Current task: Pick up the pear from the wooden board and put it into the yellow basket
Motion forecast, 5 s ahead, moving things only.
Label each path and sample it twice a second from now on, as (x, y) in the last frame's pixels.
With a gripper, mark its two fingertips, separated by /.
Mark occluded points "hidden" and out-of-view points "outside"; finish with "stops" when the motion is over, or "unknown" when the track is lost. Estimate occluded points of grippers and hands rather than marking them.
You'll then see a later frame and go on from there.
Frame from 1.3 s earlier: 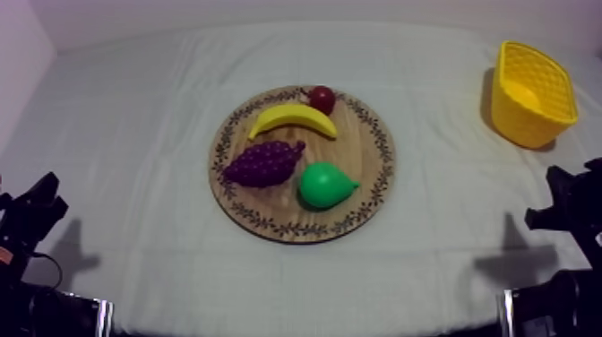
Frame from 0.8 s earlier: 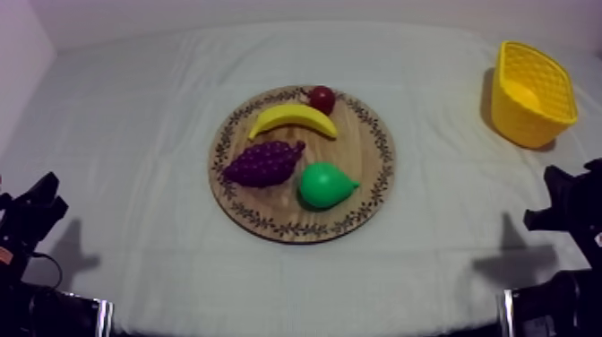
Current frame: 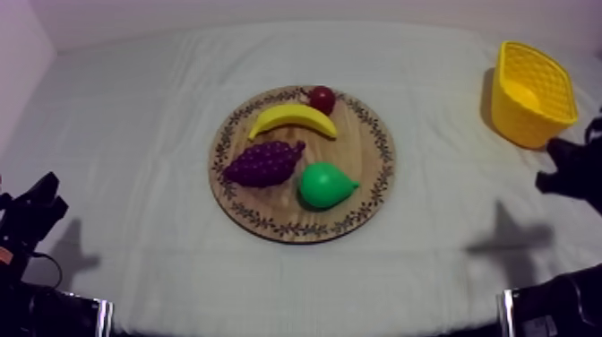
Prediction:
green toy pear: (326, 185) (326, 185) (326, 185) (326, 185) (326, 185) (326, 185) (326, 185) (326, 185) (328, 168) (348, 98) (462, 1)
right gripper: (550, 142)/(538, 182) (527, 71)/(530, 104) (504, 0)/(522, 26) (409, 68)/(465, 92) (390, 60)/(398, 115) (363, 105)/(377, 158) (339, 137)/(354, 185) (325, 156)/(339, 200) (325, 144)/(336, 186) (347, 77)/(356, 117) outside

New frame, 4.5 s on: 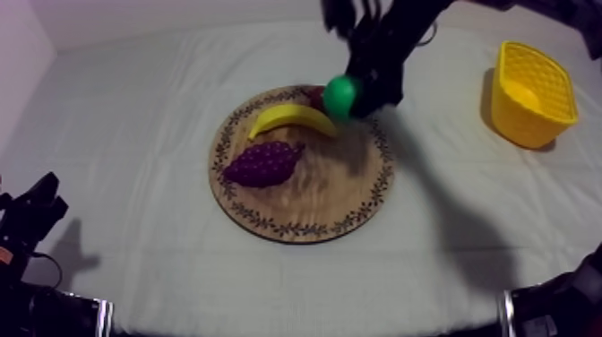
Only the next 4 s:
green toy pear: (348, 98) (462, 1) (533, 24) (528, 75) (525, 95) (527, 100) stops
right gripper: (347, 77)/(356, 117) outside (534, 15)/(524, 26) (541, 19)/(530, 37) (569, 15)/(555, 33) (553, 65)/(552, 94) (532, 164)/(529, 215) (528, 180)/(520, 232) (532, 173)/(518, 233)

